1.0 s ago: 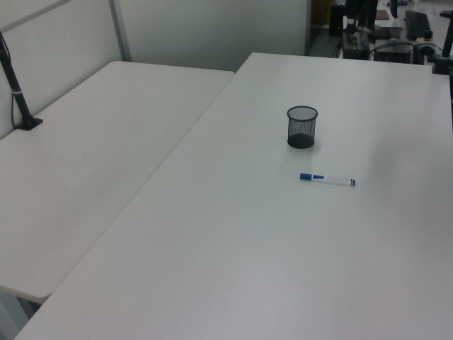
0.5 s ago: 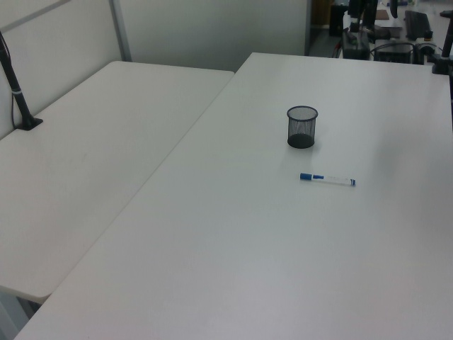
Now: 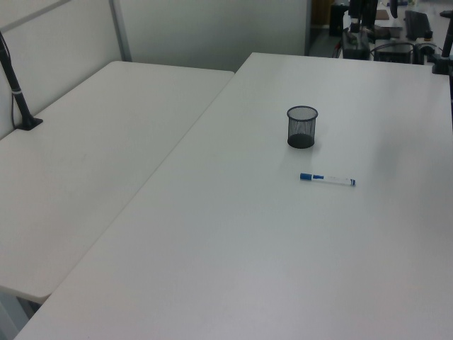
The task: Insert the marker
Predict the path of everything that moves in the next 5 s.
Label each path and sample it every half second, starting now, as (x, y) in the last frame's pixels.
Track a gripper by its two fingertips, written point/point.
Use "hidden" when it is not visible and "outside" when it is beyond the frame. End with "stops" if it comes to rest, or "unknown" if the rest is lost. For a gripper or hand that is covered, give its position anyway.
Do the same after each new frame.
blue and white marker: (328, 179) (328, 179) (328, 179) (328, 179) (328, 179) (328, 179) (328, 179) (328, 179) (327, 173) (324, 159) (319, 126)
gripper: (365, 26)/(354, 33) (364, 27)/(354, 34) (363, 27)/(353, 35) (350, 58)/(342, 67) (330, 97)/(327, 108) (312, 137)/(308, 151) (317, 158)/(316, 169) (314, 170)/(312, 179) (313, 175)/(312, 179) (311, 170)/(310, 173) (308, 120)/(306, 123)

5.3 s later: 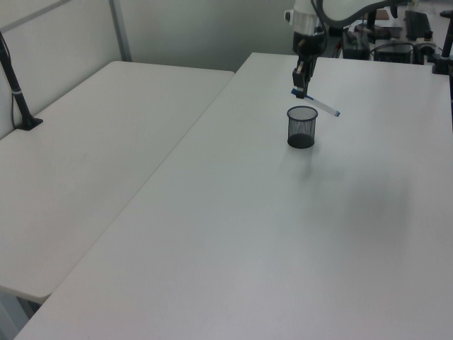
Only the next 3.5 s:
blue and white marker: (316, 103) (305, 84) (297, 89) (289, 103) (295, 114) (299, 120) stops
gripper: (302, 96)/(300, 98) (296, 71)/(293, 73) (290, 79)/(287, 81) (281, 93)/(278, 95) (286, 95)/(281, 98) (299, 96)/(289, 103) (320, 76)/(304, 86) (337, 58)/(322, 67)

